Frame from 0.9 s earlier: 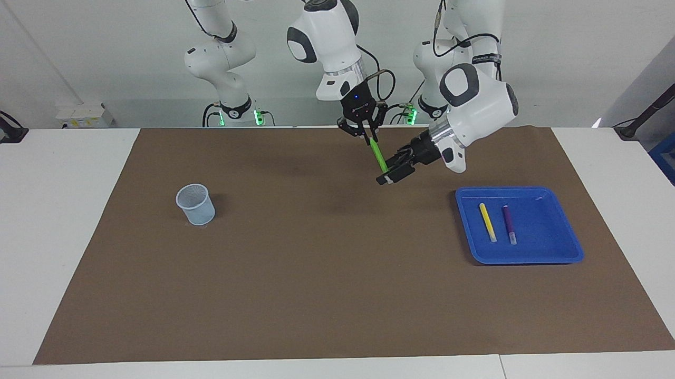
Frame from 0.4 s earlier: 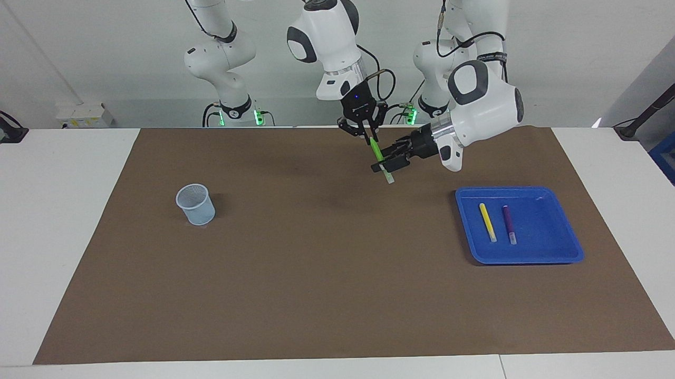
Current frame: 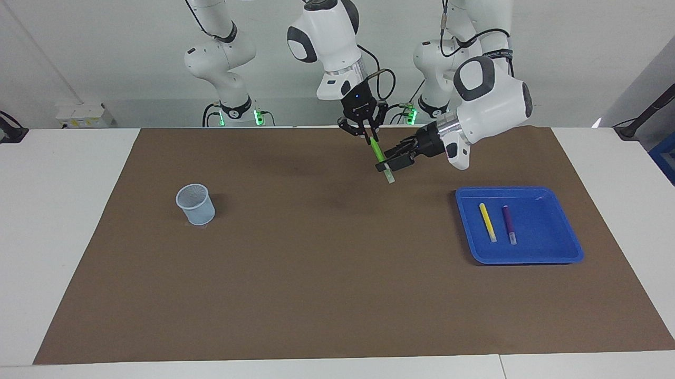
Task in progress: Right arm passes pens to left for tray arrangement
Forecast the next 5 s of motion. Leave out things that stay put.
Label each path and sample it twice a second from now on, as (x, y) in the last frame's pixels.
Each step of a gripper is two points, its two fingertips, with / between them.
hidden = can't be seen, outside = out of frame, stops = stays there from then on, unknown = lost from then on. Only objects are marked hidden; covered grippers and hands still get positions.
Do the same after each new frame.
green pen: (382, 160) (382, 160) (382, 160) (384, 161) (404, 165) (458, 171) (514, 179) (541, 196) (538, 212) (536, 223) (534, 227)
robot's left gripper: (378, 168)/(385, 156) (377, 167)/(381, 160) (378, 165)/(380, 162) (379, 165)/(381, 162) (399, 168)/(403, 166) (460, 174)/(466, 174) (516, 179)/(522, 179) (536, 196)/(542, 195) (536, 216)/(541, 215) (533, 225)/(538, 225) (531, 230)/(537, 229)
robot's right gripper: (371, 144)/(377, 142) (371, 144)/(377, 141) (371, 144)/(376, 142) (356, 149)/(383, 137) (285, 167)/(320, 157) (234, 160)/(270, 154) (186, 159)/(223, 153) (188, 159)/(223, 153) (185, 168)/(221, 163) stops

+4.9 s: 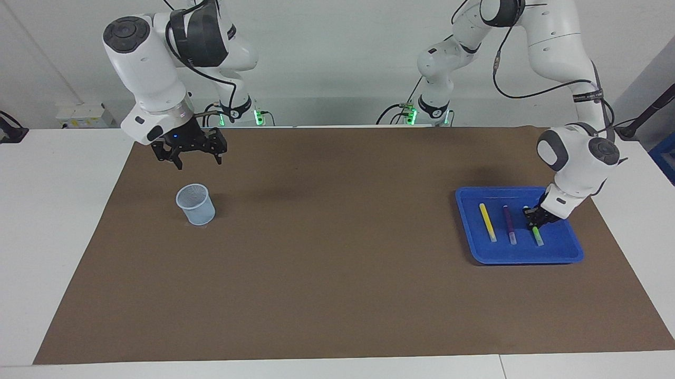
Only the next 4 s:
robot's left gripper: (531, 228)/(536, 228) (531, 229)/(548, 228) (524, 223)/(552, 222) (534, 209)/(565, 209) (532, 191)/(564, 187) (532, 167)/(565, 162) (524, 138)/(557, 135) (511, 130)/(544, 129) (506, 128)/(539, 127)
robot's right gripper: (182, 167)/(219, 163) (174, 157)/(212, 152) (165, 149)/(204, 146) (145, 151)/(183, 150) stops

